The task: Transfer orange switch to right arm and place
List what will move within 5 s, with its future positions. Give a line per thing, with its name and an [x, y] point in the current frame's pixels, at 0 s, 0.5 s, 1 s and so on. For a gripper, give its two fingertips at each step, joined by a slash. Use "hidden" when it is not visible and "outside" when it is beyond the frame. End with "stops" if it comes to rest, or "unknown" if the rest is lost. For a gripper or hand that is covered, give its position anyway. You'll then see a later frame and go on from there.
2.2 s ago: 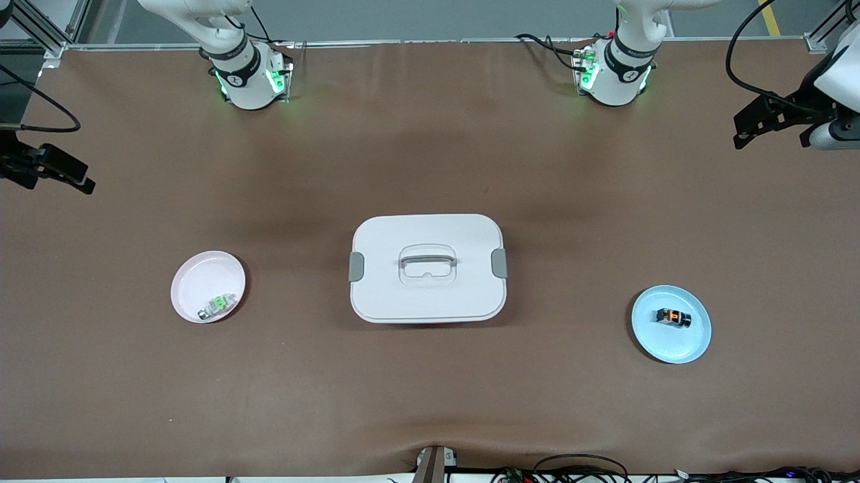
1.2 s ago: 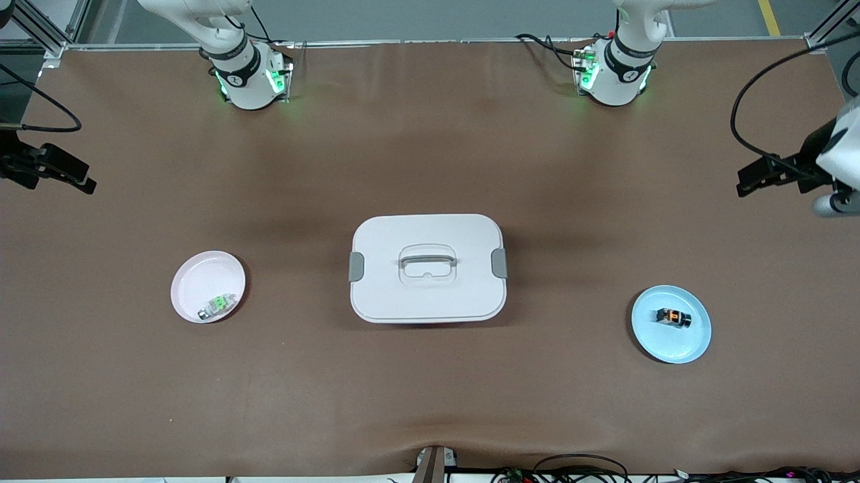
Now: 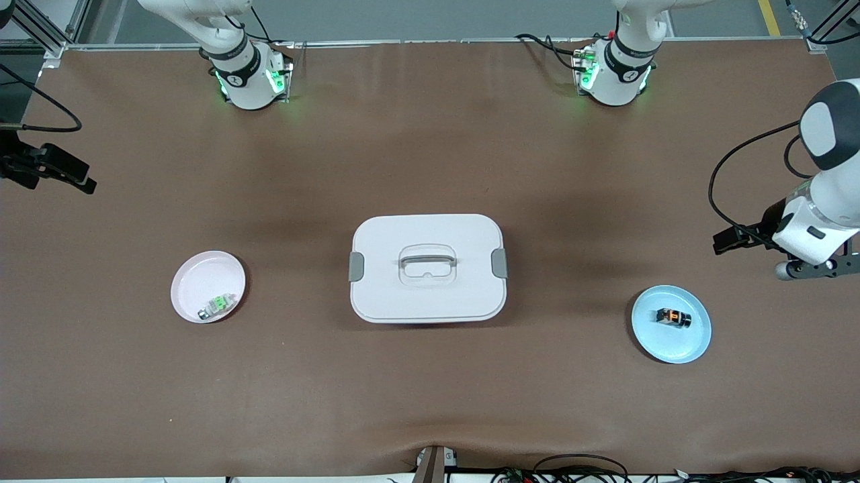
robot's left gripper: [718, 251]/[764, 245] [711, 256]/[755, 251] [704, 256]/[747, 252] [701, 265]/[742, 263] [686, 281]/[724, 281] [677, 298]/[715, 301] [668, 306]/[705, 310] [659, 311]/[695, 315] [660, 316]/[688, 319] [661, 317]/[689, 321] [671, 313]/[700, 318]

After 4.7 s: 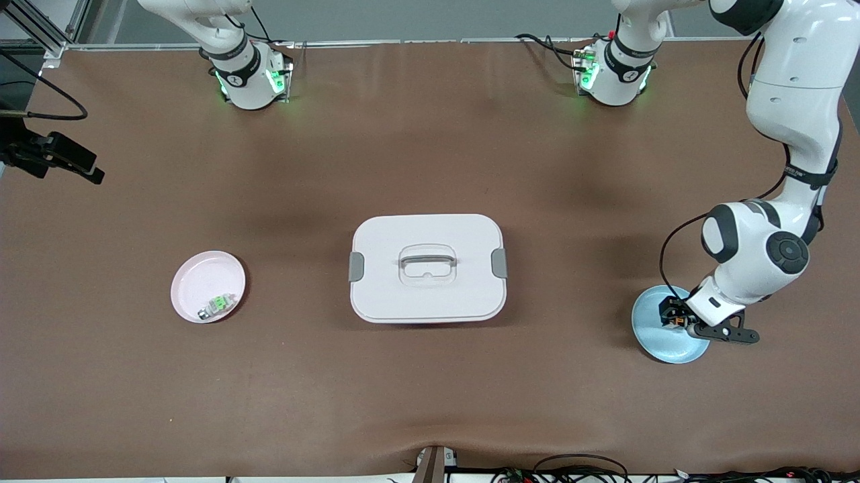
orange and black switch: [677, 319] [673, 303] [628, 283] [582, 264] [539, 246] [494, 223] [439, 199] [404, 185] [395, 183] stops
robot's left gripper: [665, 319]/[693, 323] [663, 302]/[693, 308] [617, 275]/[649, 279] [568, 261]/[599, 263] [528, 248]/[559, 245] [481, 224]/[510, 213] [427, 202]/[450, 181] [396, 185]/[414, 159] [387, 183]/[401, 155] stops
robot's right gripper: [47, 173]/[99, 179] [48, 173]/[100, 179] [48, 173]/[100, 178] [45, 173]/[97, 179] [34, 173]/[85, 180] [56, 199]/[104, 205] [75, 218]/[123, 222] [114, 210]/[147, 215] [172, 177]/[194, 179] [251, 168]/[269, 169] [340, 173]/[355, 174]

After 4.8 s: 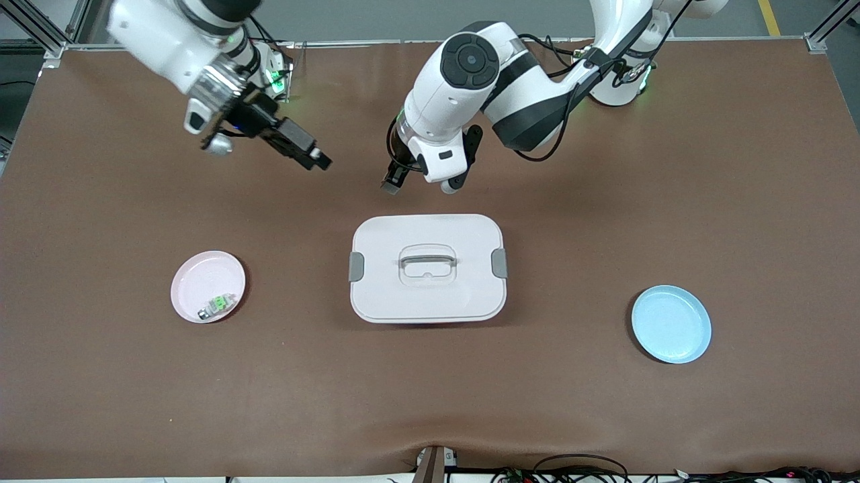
orange and black switch: [391, 184] [392, 186] [393, 189] [396, 193] [393, 194] [389, 192] [393, 198] [390, 197] [394, 202] stops
robot's left gripper: [388, 184]/[400, 156] [387, 186]/[400, 158] [389, 190]/[402, 162] [392, 192]/[404, 164] [388, 193]/[401, 165] [386, 192]/[398, 164] [389, 198]/[400, 169] stops
robot's right gripper: [312, 167]/[328, 167] [361, 184]/[377, 186] [370, 186]/[387, 186] [368, 192]/[389, 190] [360, 195]/[383, 192] [359, 189]/[380, 185] [364, 175]/[385, 169] [376, 171]/[396, 166] [387, 184]/[407, 182] [393, 189]/[409, 187] [400, 190]/[409, 189]

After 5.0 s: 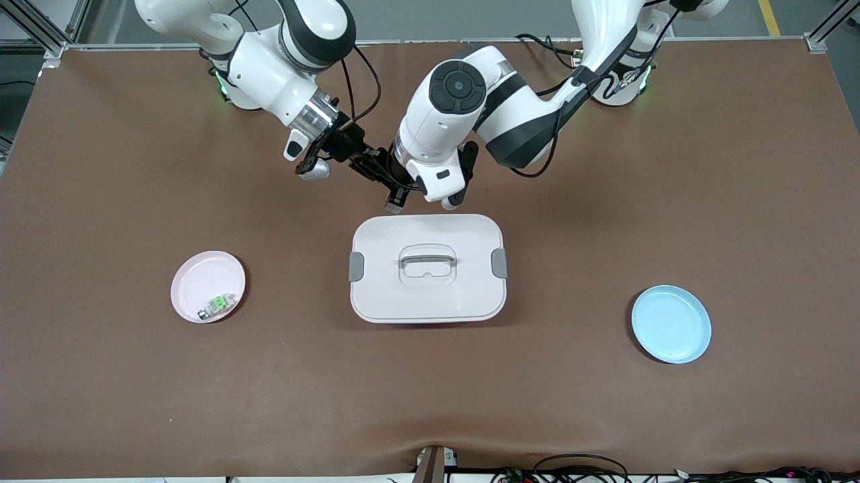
orange and black switch: [395, 203] [394, 203] [391, 209] [371, 224] [358, 231] [334, 227] [304, 223] [246, 246] [214, 266] [202, 278] [194, 280]
robot's left gripper: [391, 203]/[401, 175] [388, 205]/[401, 170] [396, 214]/[409, 175] [443, 249]/[449, 206] [511, 288]/[509, 242] [533, 288]/[534, 242] [544, 289]/[547, 243] [574, 299]/[585, 255] [599, 296]/[619, 255] [622, 291]/[649, 257] [679, 282]/[715, 255]
robot's right gripper: [400, 190]/[409, 189] [401, 190]/[410, 189] [393, 202]/[405, 195] [364, 225]/[377, 216] [351, 233]/[364, 223] [356, 217]/[367, 210] [294, 219]/[308, 210] [227, 246]/[241, 232] [197, 276]/[209, 261] [190, 285]/[200, 270] [177, 290]/[186, 276]

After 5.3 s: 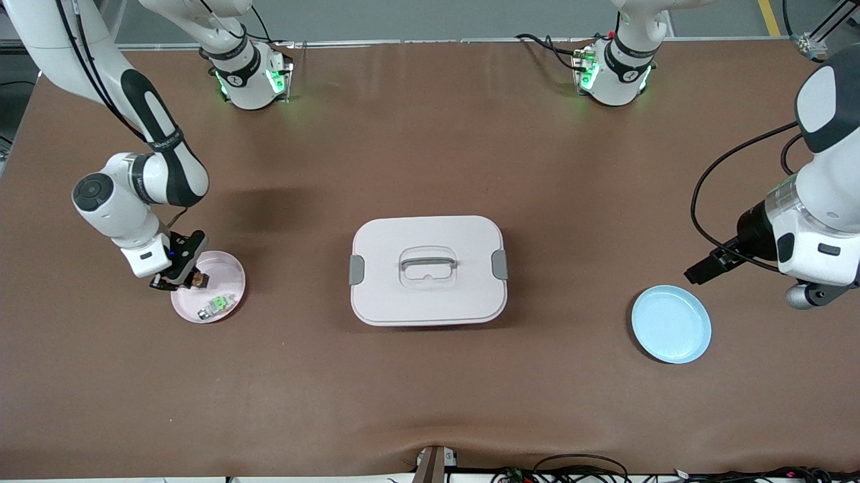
robot's left gripper: [691, 277]/[731, 252] [721, 267]/[764, 243] [757, 252]/[806, 235] [759, 247]/[811, 233] [756, 244]/[808, 231] [754, 233]/[808, 220] [753, 213]/[811, 205] [747, 181]/[809, 175] [732, 147]/[793, 142] [728, 139]/[788, 136] [722, 138]/[781, 136]
robot's right gripper: [185, 287]/[193, 273] [203, 284]/[211, 271] [201, 290]/[219, 263] [200, 292]/[220, 262] [194, 291]/[219, 261] [150, 291]/[190, 268] [92, 290]/[143, 276] [51, 267]/[105, 263] [32, 228]/[88, 228] [29, 218]/[84, 222] [34, 204]/[88, 208]

